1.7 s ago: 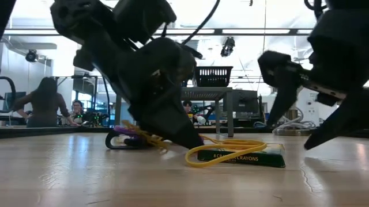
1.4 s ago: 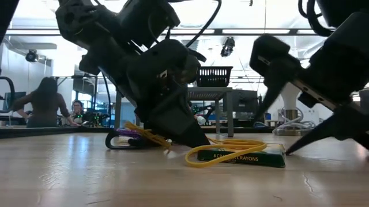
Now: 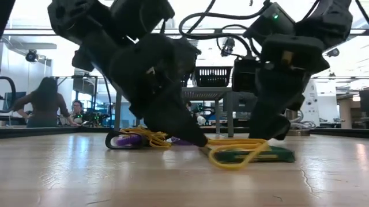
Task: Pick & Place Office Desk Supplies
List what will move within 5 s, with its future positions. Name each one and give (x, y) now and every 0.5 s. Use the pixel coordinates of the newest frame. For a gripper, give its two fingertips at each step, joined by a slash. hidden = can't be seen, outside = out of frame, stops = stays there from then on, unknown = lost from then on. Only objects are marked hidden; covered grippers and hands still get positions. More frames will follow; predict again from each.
Crayola crayon box: (248, 153) (245, 154) (216, 155) (214, 155) (215, 155) (216, 151) (215, 138) (212, 149) (209, 147) (204, 142) (203, 135)
yellow rubber band: (236, 152) (240, 150) (166, 144) (152, 152) (151, 154) (152, 154) (157, 154) (157, 154) (157, 154) (159, 153) (162, 150)
yellow rubber band: (144, 137) (144, 137) (143, 137) (141, 136) hidden hidden (141, 136) (138, 137) stops
robot's left gripper: (203, 144)/(203, 144) (205, 153)/(205, 153) (208, 145)/(208, 145) (177, 108)/(177, 108) (170, 162)/(170, 161) (172, 161)/(172, 161) (190, 100)/(190, 100) (172, 107)/(172, 107) (160, 142)/(160, 142) (161, 149)/(161, 149) (165, 143)/(165, 143)
robot's right gripper: (258, 135)/(255, 152) (235, 113)/(234, 134) (241, 108)/(237, 130) (262, 135)/(255, 147) (264, 135)/(256, 150) (278, 132)/(263, 148) (282, 147)/(254, 148) (293, 152)/(260, 146) (274, 155)/(255, 155) (251, 139)/(239, 148) (225, 123)/(225, 140)

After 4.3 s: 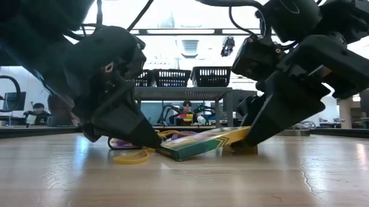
Crayola crayon box: (204, 143) (203, 141) (202, 126) (208, 103) (213, 88) (214, 81) (215, 76) (225, 83) (226, 66) (221, 67) (215, 68)
yellow rubber band: (157, 154) (161, 152) (163, 148) (165, 146) stops
robot's left gripper: (159, 148)/(159, 148) (164, 145)/(164, 145) (168, 140)/(168, 140) (165, 92)/(165, 92) (162, 67)/(165, 54) (170, 62)/(175, 48) (181, 69)/(187, 57) (163, 80)/(164, 72) (171, 61)/(171, 50) (182, 66)/(192, 46) (213, 83)/(220, 75)
robot's right gripper: (256, 154)/(241, 158) (243, 133)/(238, 148) (215, 130)/(217, 142) (216, 113)/(216, 115) (230, 87)/(229, 89) (233, 88)/(232, 89) (239, 94)/(237, 95) (251, 101)/(249, 102) (253, 84)/(251, 84) (252, 89)/(250, 90) (241, 94)/(239, 94)

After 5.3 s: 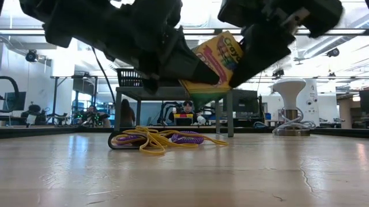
Crayola crayon box: (212, 68) (193, 56) (176, 27) (183, 22) (183, 28) (190, 41) (199, 54) (220, 28) (221, 6) (220, 36) (212, 60)
robot's left gripper: (216, 83)/(217, 82) (179, 82)/(181, 80) (181, 39)/(181, 36) (187, 33)/(187, 30) (186, 41)/(186, 38) (185, 51)/(185, 49) (183, 56)/(186, 37) (166, 77)/(171, 58) (169, 71)/(173, 52) (169, 72)/(173, 54) (168, 74)/(173, 56)
robot's right gripper: (233, 84)/(230, 86) (245, 96)/(239, 102) (220, 33)/(213, 52) outside/(198, 14) (205, 0)/(197, 22) (195, 13)/(192, 21) (206, 37)/(206, 38) (223, 11)/(222, 12) outside (220, 29)/(220, 29) (208, 58)/(208, 58)

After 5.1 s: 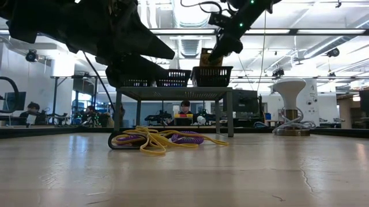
yellow rubber band: (135, 137) (135, 137) (135, 137) (135, 137) (135, 137) (135, 137) (135, 137) (130, 137) (126, 137) stops
black strap loop: (127, 140) (127, 140) (127, 140) (127, 140) (127, 140) (127, 140) (127, 140) (126, 141) (125, 143) (125, 143) (129, 117)
robot's left gripper: (168, 74)/(173, 56) (168, 74)/(173, 56) (167, 76)/(172, 59) (162, 87)/(166, 73) (144, 94)/(149, 83) (149, 119)/(153, 118) (155, 130)/(167, 127) (123, 131)/(134, 129) (108, 129)/(113, 127) (122, 128)/(125, 129) (119, 146)/(119, 147)
robot's right gripper: (208, 60)/(208, 60) (211, 59)/(210, 57) (203, 35)/(203, 38) (202, 24)/(194, 33) (235, 77)/(226, 83) (233, 106)/(225, 108) (232, 73)/(228, 75) (231, 91)/(228, 92) (225, 89)/(223, 91) (220, 80)/(217, 83) (219, 80)/(217, 83)

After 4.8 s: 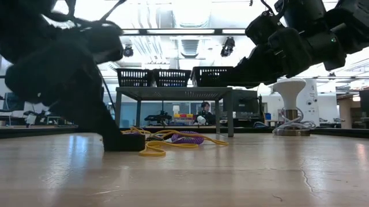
yellow rubber band: (190, 137) (190, 137) (190, 137) (190, 137) (190, 137) (190, 137) (191, 137) (195, 117) (206, 74) (194, 43) (165, 25)
black strap loop: (125, 143) (135, 79) (145, 53) (143, 72) hidden hidden hidden hidden hidden hidden hidden
robot's left gripper: (120, 137)/(121, 139) (131, 85)/(131, 84) (144, 52)/(145, 52) (137, 69)/(141, 67) (131, 62)/(140, 58) (136, 55)/(140, 50) (123, 75)/(130, 67) (124, 77)/(131, 68) stops
robot's right gripper: (219, 80)/(217, 83) (220, 82)/(218, 84) (220, 82)/(218, 84) (212, 73)/(210, 74) (209, 70)/(208, 72) (214, 105)/(210, 107) (211, 146)/(210, 145) (212, 121)/(212, 121) (212, 40)/(211, 40) (212, 13)/(212, 13) outside

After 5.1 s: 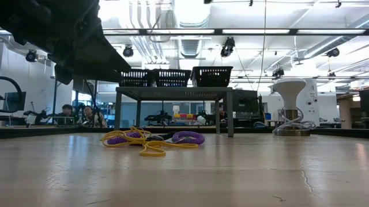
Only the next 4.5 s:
yellow rubber band: (159, 22) (140, 41) (137, 61) hidden hidden hidden hidden hidden hidden hidden
robot's left gripper: (124, 79)/(130, 69) (124, 79)/(130, 69) (124, 79)/(131, 69) (124, 79)/(130, 69) (124, 79)/(131, 69) (125, 76)/(133, 64) (127, 67)/(135, 59) (154, 87)/(162, 80) (157, 89)/(156, 86) (111, 126)/(118, 121)
robot's right gripper: outside (137, 14)/(137, 14) (136, 49)/(136, 49) (141, 52)/(141, 52) (142, 49)/(145, 49) (172, 22)/(172, 25) (222, 32)/(221, 33) (221, 75)/(220, 76) (215, 114)/(214, 115) (198, 113)/(198, 114)

